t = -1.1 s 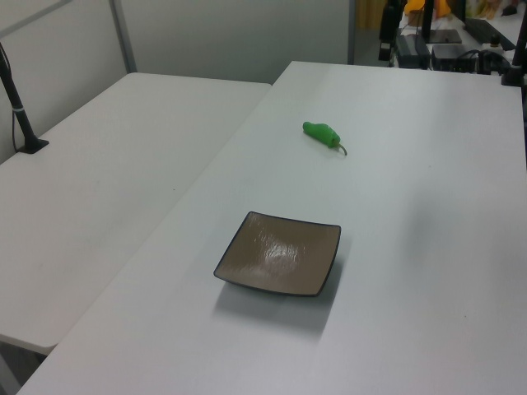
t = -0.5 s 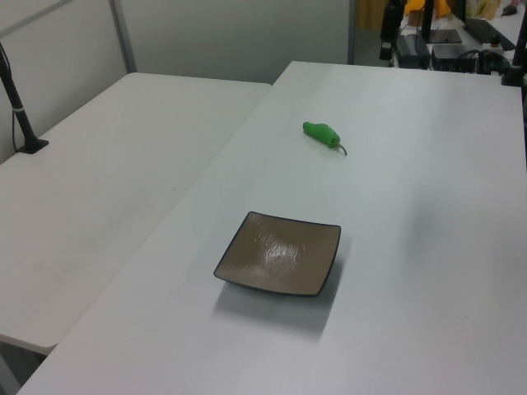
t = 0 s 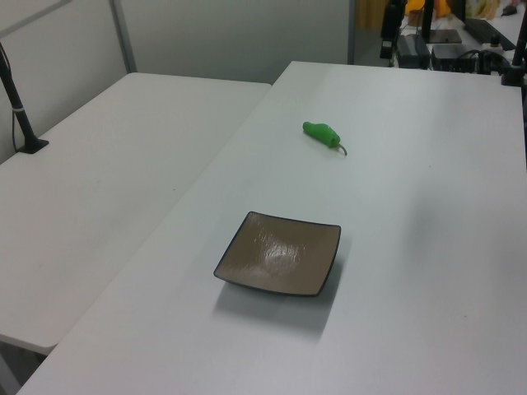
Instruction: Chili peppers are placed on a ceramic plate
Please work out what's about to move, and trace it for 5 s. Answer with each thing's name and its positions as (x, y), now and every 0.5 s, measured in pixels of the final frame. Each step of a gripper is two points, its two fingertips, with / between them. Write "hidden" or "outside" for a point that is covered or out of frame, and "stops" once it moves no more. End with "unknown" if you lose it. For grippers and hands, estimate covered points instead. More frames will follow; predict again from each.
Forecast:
green chili pepper: (323, 134) (323, 134) (323, 134) (323, 134) (323, 134) (323, 134) (323, 134) (322, 136) (318, 122) (312, 104) (297, 121)
gripper: (382, 50)/(376, 64) (383, 48)/(377, 61) (371, 42)/(356, 54) (347, 61)/(328, 71) (332, 87)/(314, 98) (327, 111)/(309, 123) (328, 126)/(311, 138) (323, 135)/(314, 142) (319, 124)/(311, 130) (313, 104)/(305, 110) (299, 121)/(293, 127)

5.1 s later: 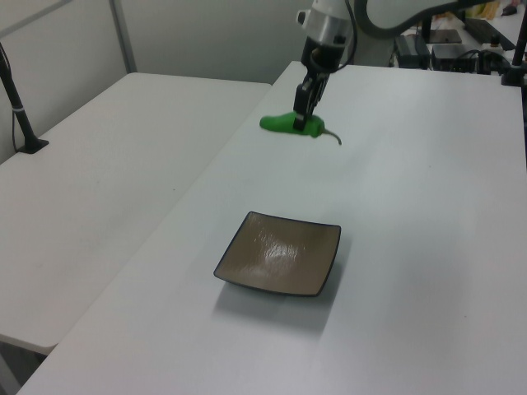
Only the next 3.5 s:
green chili pepper: (295, 124) (286, 177) (273, 228) (277, 250) stops
gripper: (297, 127)/(291, 133) (287, 180)/(281, 188) (275, 228)/(270, 237) (276, 236)/(269, 249) (277, 207)/(266, 225) (336, 113)/(323, 127) (389, 57)/(376, 69) (379, 64)/(371, 76)

